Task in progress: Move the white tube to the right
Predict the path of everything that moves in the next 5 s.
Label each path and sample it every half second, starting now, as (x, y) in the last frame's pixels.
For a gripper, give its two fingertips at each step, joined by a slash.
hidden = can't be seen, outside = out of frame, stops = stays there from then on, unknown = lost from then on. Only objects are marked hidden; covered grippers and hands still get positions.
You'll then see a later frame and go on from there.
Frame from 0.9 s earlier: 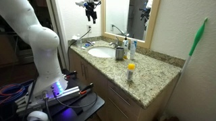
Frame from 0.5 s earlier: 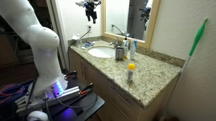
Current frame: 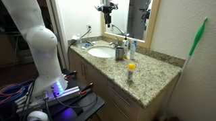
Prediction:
gripper: (109, 27)/(107, 24) (113, 30)/(112, 26) (115, 33)/(115, 29) (115, 41)/(118, 38) (117, 41)/(121, 39) (119, 41)/(124, 39) (121, 42)/(126, 39) (121, 42)/(127, 40) (121, 43)/(127, 41) (122, 44)/(126, 42) (124, 44)/(125, 43)

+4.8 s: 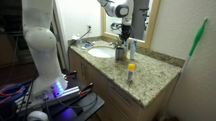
white tube with yellow cap: (126, 49) (127, 48) (133, 31) (133, 20) (120, 28) (117, 44) (120, 52) (127, 58) (129, 61) (132, 64) (133, 64)
gripper: (123, 44)/(125, 43) (125, 42)/(125, 42) (131, 25)/(131, 25) (131, 8)/(132, 8) (118, 19)/(118, 19) (116, 34)/(117, 34) (121, 43)/(121, 43) (127, 49)/(127, 49) (132, 54)/(132, 54) (131, 57)/(133, 56) (132, 46)/(141, 44)

